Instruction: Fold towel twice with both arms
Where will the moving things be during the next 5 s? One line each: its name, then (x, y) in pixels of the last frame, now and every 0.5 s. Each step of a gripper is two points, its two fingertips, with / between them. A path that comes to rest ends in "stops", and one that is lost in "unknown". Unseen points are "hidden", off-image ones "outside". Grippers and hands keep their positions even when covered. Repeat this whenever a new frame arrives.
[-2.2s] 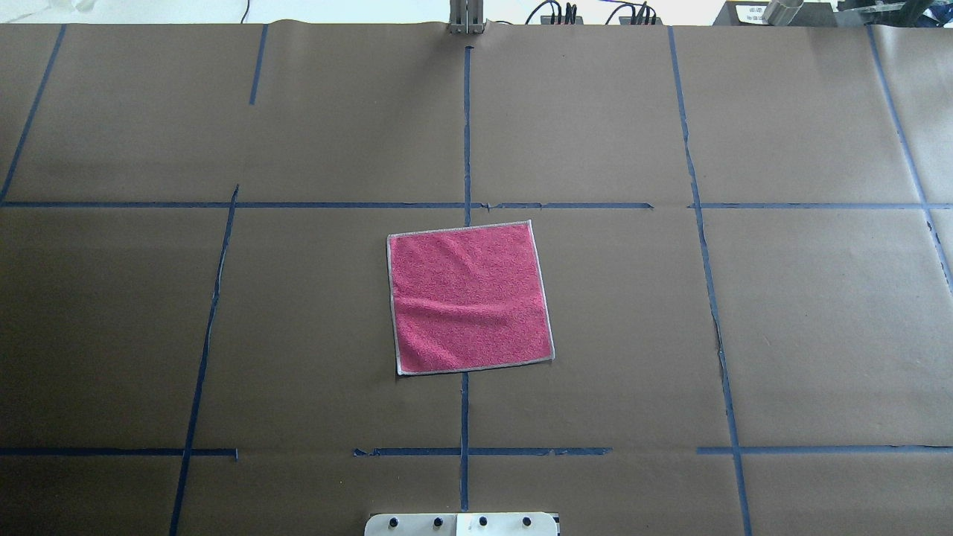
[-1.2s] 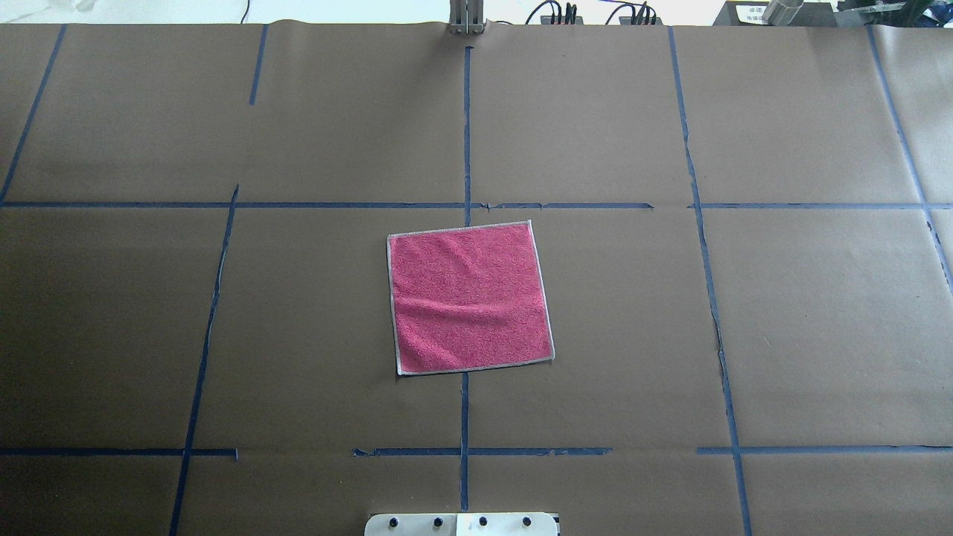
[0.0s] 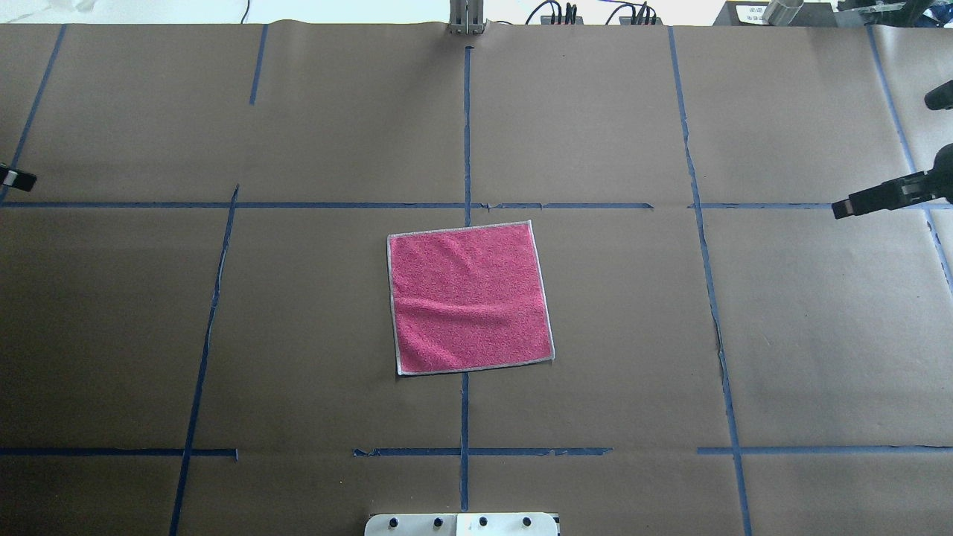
robot's left gripper: outside/(27, 181) (105, 222)/(153, 233) (239, 315)/(294, 319) (336, 378)/(383, 374) (365, 382)/(395, 377) (377, 379)/(405, 372) (383, 377)/(411, 370) (386, 375)/(413, 368) (398, 370)/(406, 368) stops
robot's right gripper: (834, 212)/(882, 201) (716, 251)/(768, 247) (611, 287)/(667, 290) (539, 324)/(596, 330) (528, 329)/(583, 335) (527, 336)/(578, 342) (526, 339)/(575, 345) (525, 341)/(575, 347) (525, 342)/(575, 347) (524, 346)/(572, 351) (530, 354)/(573, 359)

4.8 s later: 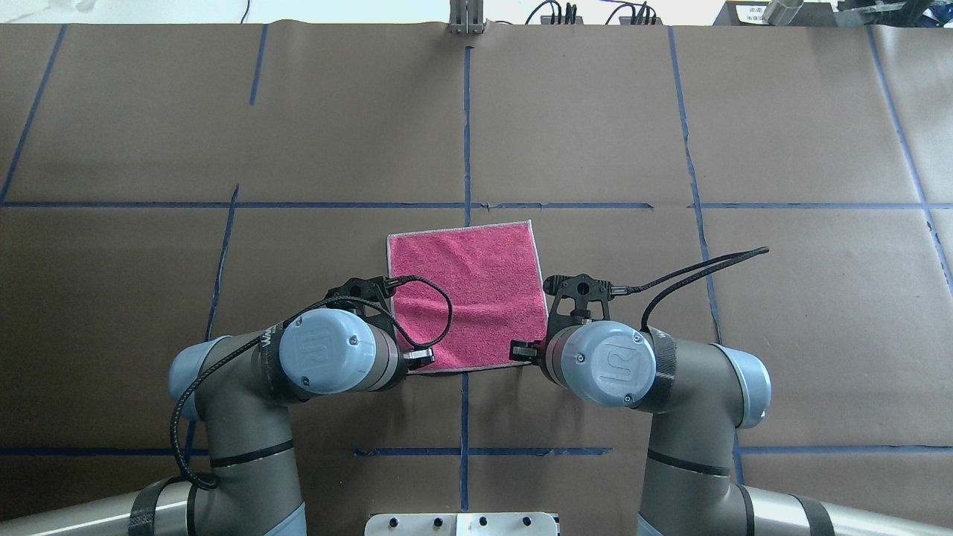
pink and gray towel: (469, 298) (469, 298) (469, 298) (469, 298) (469, 297) (470, 295) (470, 293) (471, 287) (471, 278) (471, 270) (471, 270)
robot's left gripper: (401, 368)/(402, 368) (402, 368)/(402, 368) (401, 368)/(402, 368) (404, 366)/(405, 366) (413, 360)/(414, 360) (409, 353)/(409, 353) (397, 316)/(397, 315) (397, 278)/(397, 278) (397, 260)/(398, 260) (379, 224)/(395, 222) (356, 211)/(409, 207)
robot's right gripper: (527, 351)/(571, 357) (533, 355)/(567, 359) (550, 355)/(550, 355) (547, 353)/(547, 353) (544, 351)/(545, 351) (546, 352)/(546, 352) (556, 324)/(556, 324) (549, 272)/(549, 272) (538, 245)/(538, 245) (546, 213)/(557, 215) (536, 189)/(588, 195)

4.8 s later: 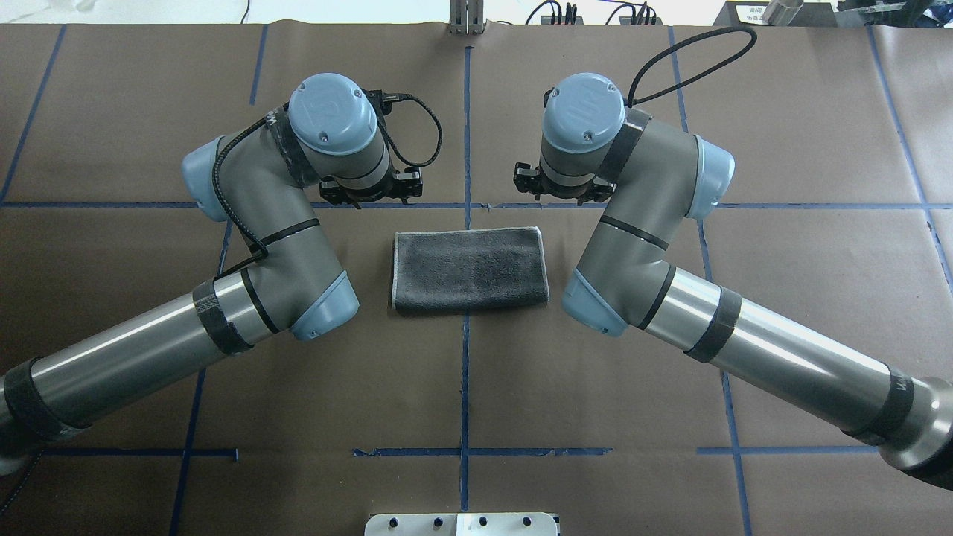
pink and gray towel: (471, 270) (471, 270) (471, 270) (471, 270) (471, 270) (471, 270) (472, 270) (477, 270) (493, 270) (505, 268) (512, 266)
robot's left gripper: (362, 207)/(402, 203) (351, 231)/(406, 227) (367, 284)/(414, 276) (381, 296)/(413, 289) (384, 297)/(412, 291) (387, 303)/(412, 298) (394, 302)/(407, 300) (414, 297)/(414, 297) (458, 277)/(458, 277) (509, 266)/(509, 265) (540, 278)/(541, 278)
robot's right gripper: (540, 196)/(577, 201) (548, 190)/(604, 193) (597, 198)/(653, 196) (608, 200)/(665, 197) (609, 198)/(666, 195) (610, 197)/(667, 194) (611, 196)/(668, 193) (614, 194)/(671, 190) (644, 188)/(701, 183) (689, 184)/(746, 176) (700, 188)/(757, 180)

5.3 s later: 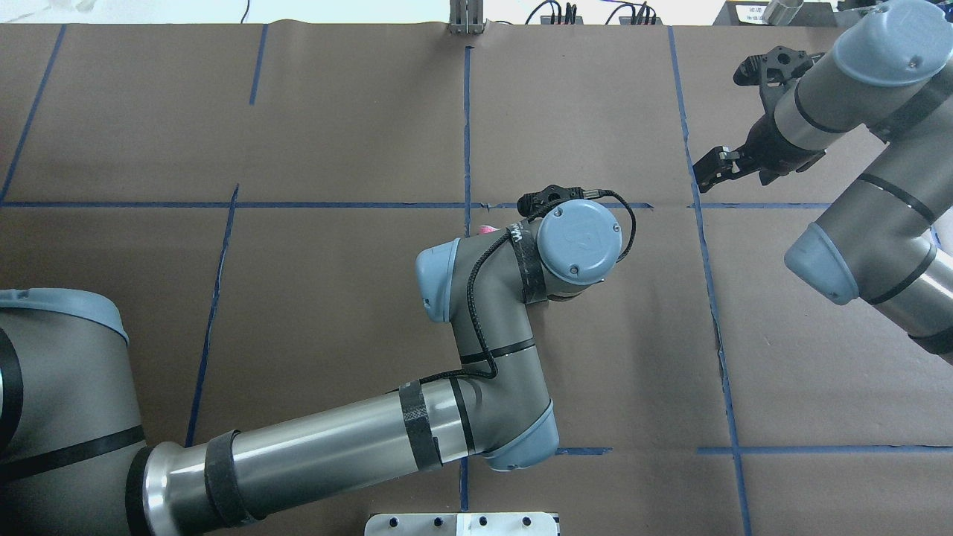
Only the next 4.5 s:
robot's left gripper: (549, 287)/(550, 287) (531, 274)/(565, 273) (422, 242)/(481, 249) (230, 208)/(287, 230) (16, 192)/(69, 217) outside outside outside stops
robot's right gripper: (701, 188)/(758, 181) (702, 185)/(759, 178) (723, 176)/(779, 169) (839, 185)/(895, 171) outside outside outside outside stops

